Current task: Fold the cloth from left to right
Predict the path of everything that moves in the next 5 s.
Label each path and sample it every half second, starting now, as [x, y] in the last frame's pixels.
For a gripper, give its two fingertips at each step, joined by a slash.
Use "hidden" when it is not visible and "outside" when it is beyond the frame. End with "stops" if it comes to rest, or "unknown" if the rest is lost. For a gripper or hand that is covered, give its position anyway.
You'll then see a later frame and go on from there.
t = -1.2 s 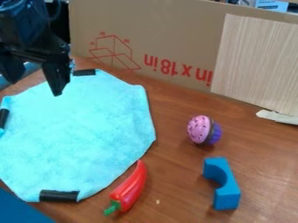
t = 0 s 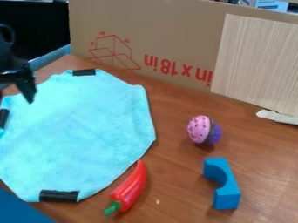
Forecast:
turquoise cloth: [73, 132] [73, 132] [73, 132] [73, 132] [73, 132] [79, 135] [90, 136] [101, 131] [104, 130] [107, 131] [108, 134]
black robot gripper: [0, 104]/[30, 102] [0, 109]/[17, 107] [0, 119]/[14, 116] [0, 126]/[8, 124] [1, 123]/[7, 122] [34, 115]/[41, 115] [86, 110]/[94, 110] [126, 109]/[134, 108] [134, 107]/[142, 105] [142, 109]/[156, 105] [129, 95]/[162, 88]

